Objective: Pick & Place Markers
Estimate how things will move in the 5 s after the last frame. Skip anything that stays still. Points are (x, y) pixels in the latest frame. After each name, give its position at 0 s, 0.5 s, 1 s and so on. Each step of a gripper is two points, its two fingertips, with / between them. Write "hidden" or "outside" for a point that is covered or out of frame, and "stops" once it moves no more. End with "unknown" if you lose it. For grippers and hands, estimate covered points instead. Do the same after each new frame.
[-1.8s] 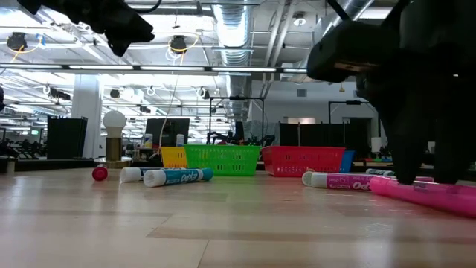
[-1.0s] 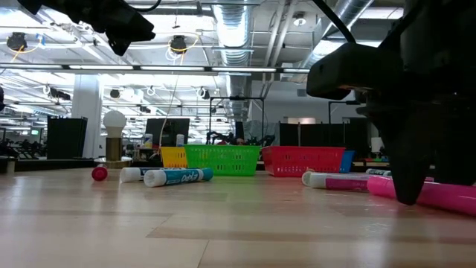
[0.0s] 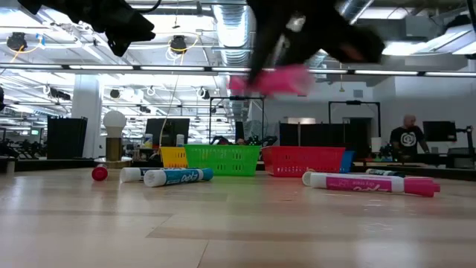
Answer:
pink highlighter: (270, 82) (245, 53) (220, 24) (199, 1) (196, 1) (192, 2) (192, 7) (197, 24) (200, 64) (203, 104) (201, 118)
robot's left gripper: (156, 37)/(154, 29) (157, 19)/(155, 6) outside outside outside outside (203, 6)/outside (216, 13)/(216, 8) (234, 64)/(235, 61) (215, 106)/(217, 105) (211, 123)/(212, 123)
robot's right gripper: (260, 88)/(269, 94) (216, 9)/(220, 14) outside outside outside outside (276, 50)/(279, 53) (308, 12)/(308, 17) outside outside (365, 7)/(365, 7)

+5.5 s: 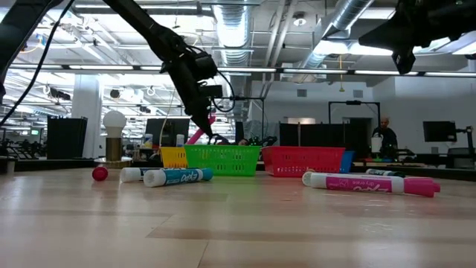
robot's left gripper: (210, 136)/(210, 136) (203, 142)/(203, 143) (201, 152)/(201, 152) (205, 153)/(205, 154) (205, 150)/(205, 151) (226, 82)/(229, 78) (209, 72)/(214, 63) (140, 128)/(153, 122) (95, 154)/(112, 152) (84, 165)/(103, 163) (97, 165)/(116, 162)

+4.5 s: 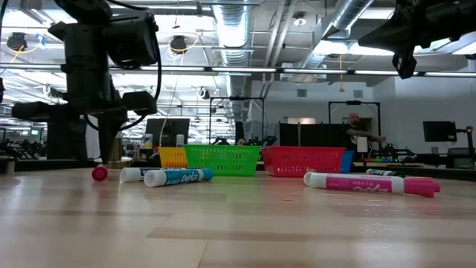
red-capped marker: (100, 173) (100, 173) (106, 158) (113, 142) (159, 86) (204, 58) (220, 83) (228, 119) (231, 135) (231, 137) (230, 144)
robot's left gripper: (84, 165)/(103, 163) (97, 165)/(116, 162) (89, 185)/(106, 185) (107, 171)/(116, 170) (180, 79)/(184, 73) (199, 66)/(202, 62) (235, 83)/(238, 81) (236, 125)/(237, 123) (225, 145)/(226, 144) (225, 145)/(226, 144) (223, 156)/(224, 155)

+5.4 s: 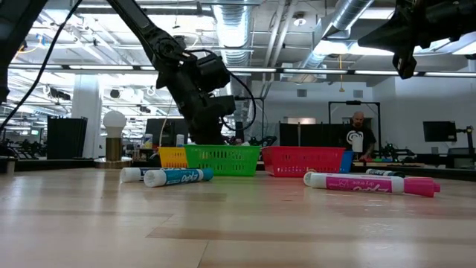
red-capped marker: (228, 154) (227, 164) stops
dark blue marker: (157, 174) (157, 174) (157, 174) (157, 174) (157, 174) (156, 174) (158, 147) (160, 114) (171, 84) (213, 69) (227, 90)
robot's left gripper: (223, 162)/(224, 161) (225, 160)/(227, 159) (225, 100)/(230, 91) (202, 103)/(209, 89) (180, 150)/(190, 142) (146, 177)/(157, 173) (139, 184)/(144, 183) (130, 167)/(133, 166) (160, 87)/(161, 84) (209, 72)/(210, 70) (226, 93)/(227, 92)

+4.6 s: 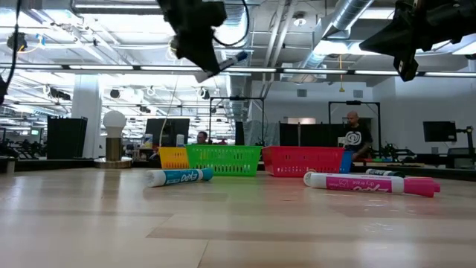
dark blue marker: (221, 66) (229, 96) (229, 112) (228, 128) (225, 143) (223, 157) (222, 166) stops
robot's left gripper: (215, 75)/(216, 73) (223, 101)/(224, 101) (221, 127)/(221, 126) (218, 133)/(219, 132) (216, 144)/(217, 143) (218, 160)/(219, 159) (219, 161)/(221, 160) (222, 140)/(225, 138) (228, 68)/(233, 56) (211, 60)/(222, 40) (173, 108)/(189, 92)

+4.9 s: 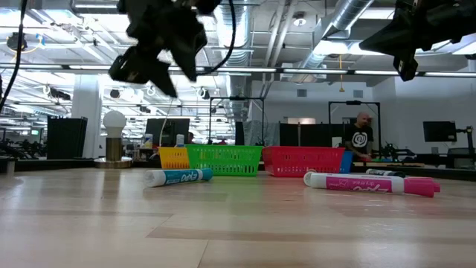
teal marker: (178, 176) (178, 176) (175, 176) (173, 176) (187, 129) (205, 71) (233, 42) (254, 25) (245, 64) (236, 103) (231, 127)
robot's left gripper: (175, 98)/(191, 82) (180, 142)/(197, 132) (167, 194)/(184, 191) (170, 195)/(180, 193) (172, 179)/(177, 177) (212, 81)/(216, 76) (245, 38)/(248, 32) (258, 25)/(260, 20) (274, 61)/(276, 59) (245, 125)/(246, 125) (229, 136)/(230, 135)

